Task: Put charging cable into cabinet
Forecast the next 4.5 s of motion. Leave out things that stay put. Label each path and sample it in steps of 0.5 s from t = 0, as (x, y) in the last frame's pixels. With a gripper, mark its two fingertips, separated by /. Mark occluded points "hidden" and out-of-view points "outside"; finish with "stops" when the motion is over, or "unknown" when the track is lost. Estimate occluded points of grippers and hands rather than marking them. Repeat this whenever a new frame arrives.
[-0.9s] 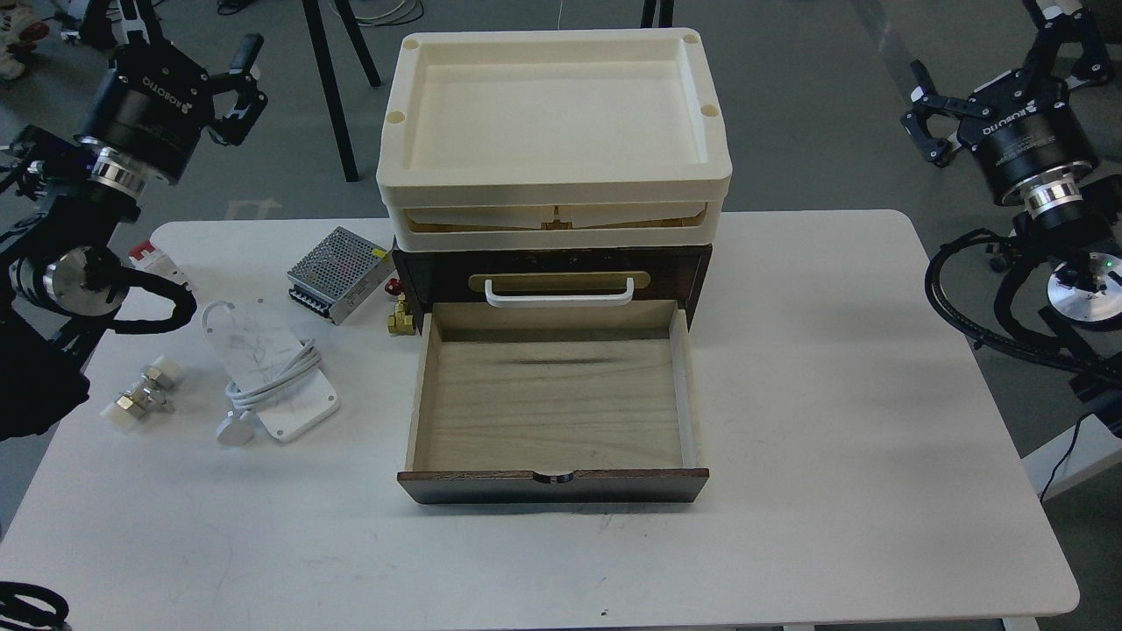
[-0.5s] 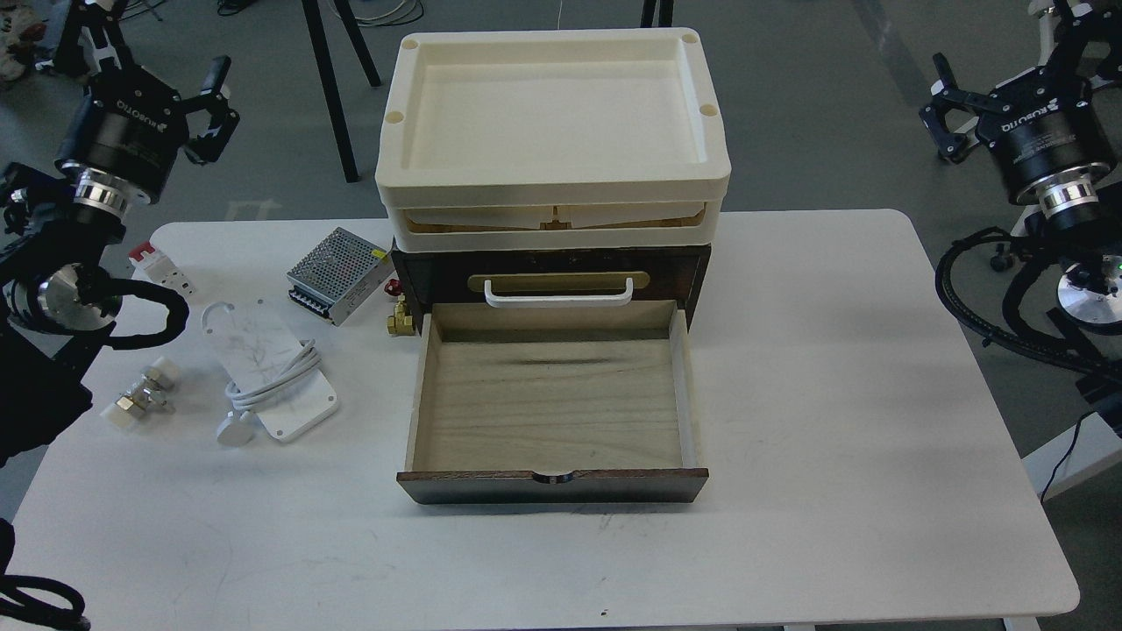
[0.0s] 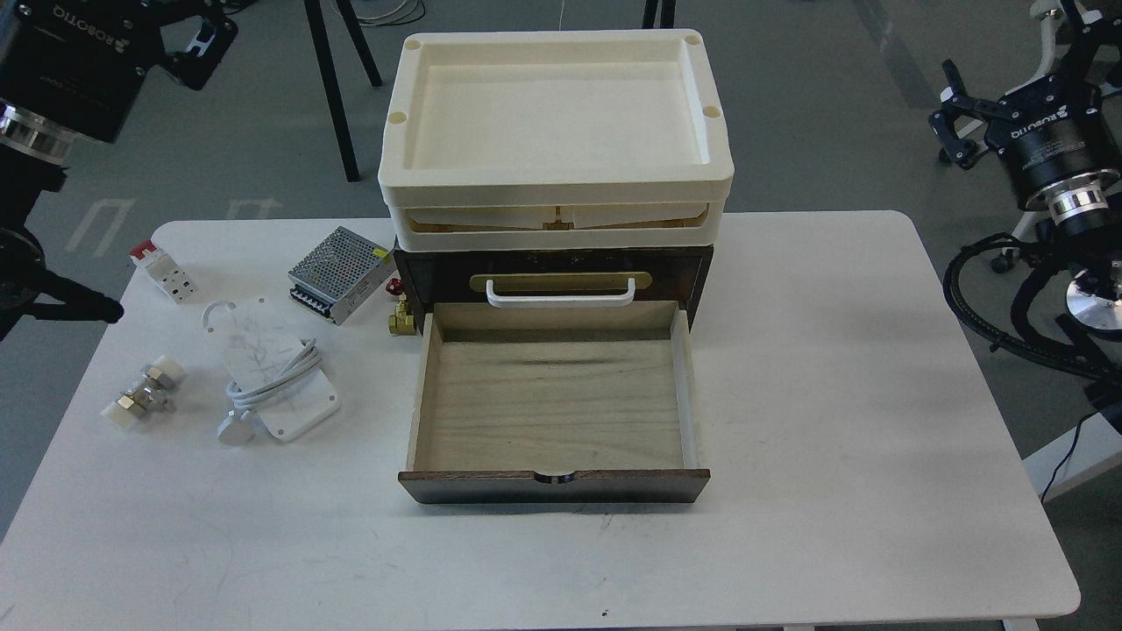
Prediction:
white power strip with coiled cable: (272, 373) (272, 373) (272, 372) (272, 371) (274, 364) (368, 362) (485, 365) (514, 377) (524, 398) (528, 405)
robot's left gripper: outside (319, 342)/(271, 319) (313, 380)/(267, 343) (298, 385)/(263, 358) (285, 358)/(285, 358) (289, 327)/(289, 327) (502, 350)/(502, 350) (496, 351)/(478, 345) (486, 305)/(450, 302) unknown
robot's right gripper: outside/(955, 59) (1069, 28)/(963, 84) (1074, 31)/(967, 86) (1077, 42)/(971, 95) (1080, 46)/(973, 99) (1087, 49)/(980, 100) (1102, 49)/(994, 100) stops

